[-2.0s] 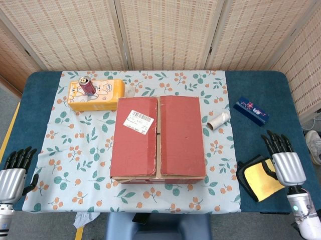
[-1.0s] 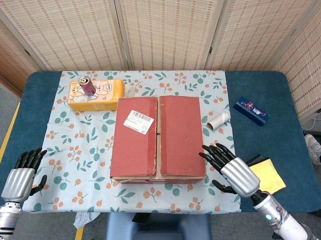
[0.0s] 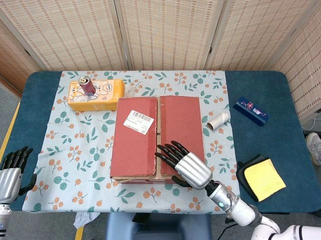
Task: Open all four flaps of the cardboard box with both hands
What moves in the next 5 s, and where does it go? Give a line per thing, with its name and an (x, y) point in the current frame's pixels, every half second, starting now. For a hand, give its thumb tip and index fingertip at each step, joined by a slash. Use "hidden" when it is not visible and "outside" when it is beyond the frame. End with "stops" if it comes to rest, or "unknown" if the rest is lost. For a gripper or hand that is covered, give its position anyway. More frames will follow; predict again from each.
left robot hand: (35, 174)/(33, 149) (35, 175)/(32, 149) (34, 176)/(32, 150) (38, 177)/(37, 152) (49, 183)/(51, 157) (69, 187)/(74, 161) (96, 186)/(107, 160) (118, 185)/(133, 160) (134, 182)/(151, 161) (143, 178)/(159, 159) (142, 174)/(160, 151)
right robot hand: (173, 178)/(155, 154) (162, 173)/(142, 150) (167, 167)/(150, 145) (201, 165)/(193, 141) (251, 181)/(256, 156) (254, 185)/(257, 158) (252, 185)/(255, 156) (255, 182)/(258, 152) (264, 181)/(269, 150) (271, 181)/(278, 150) (275, 184)/(285, 153)

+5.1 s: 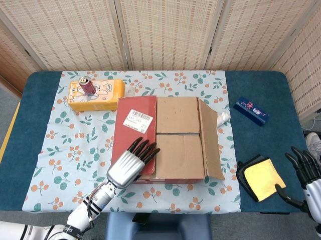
left robot hand: (142, 173)/(160, 149) (134, 160)/(149, 135) (120, 150)/(132, 126) (89, 145)/(97, 119) (61, 152)/(64, 126) (50, 164)/(51, 139) (39, 168)/(37, 143) (33, 169)/(30, 143) (32, 169)/(28, 143) (32, 169)/(28, 143) (28, 168)/(24, 143)
right robot hand: (276, 185)/(286, 154) (280, 187)/(291, 156) (278, 189)/(288, 158) (272, 184)/(280, 153) (253, 173)/(254, 141) (216, 154)/(208, 124) (188, 143)/(175, 116) (181, 138)/(167, 113) (177, 133)/(164, 112) (173, 130)/(161, 105) (170, 118)/(159, 87)

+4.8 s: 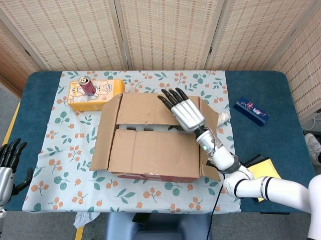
left robot hand: (30, 168)/(26, 143) (25, 169)/(20, 143) (24, 169)/(18, 144) (22, 169)/(16, 144) (26, 167)/(21, 143) (32, 165)/(29, 140) (29, 164)/(27, 140) (29, 164)/(25, 140) (29, 164)/(25, 140) (31, 164)/(28, 140) (33, 164)/(30, 140)
right robot hand: (169, 128)/(158, 97) (171, 103)/(161, 73) (179, 81)/(171, 51) (183, 82)/(176, 53) (188, 108)/(181, 77) (199, 130)/(193, 99) (195, 139)/(187, 108) (191, 140)/(182, 110) (189, 144)/(180, 116) (190, 148)/(180, 117) (192, 154)/(179, 118)

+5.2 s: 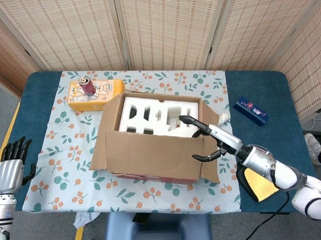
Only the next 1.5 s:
left robot hand: (34, 164)/(31, 140) (39, 163)/(38, 139) (44, 163)/(44, 140) (44, 163)/(44, 140)
right robot hand: (193, 156)/(179, 118) (196, 175)/(180, 130) (196, 199)/(175, 155) (198, 191)/(178, 150)

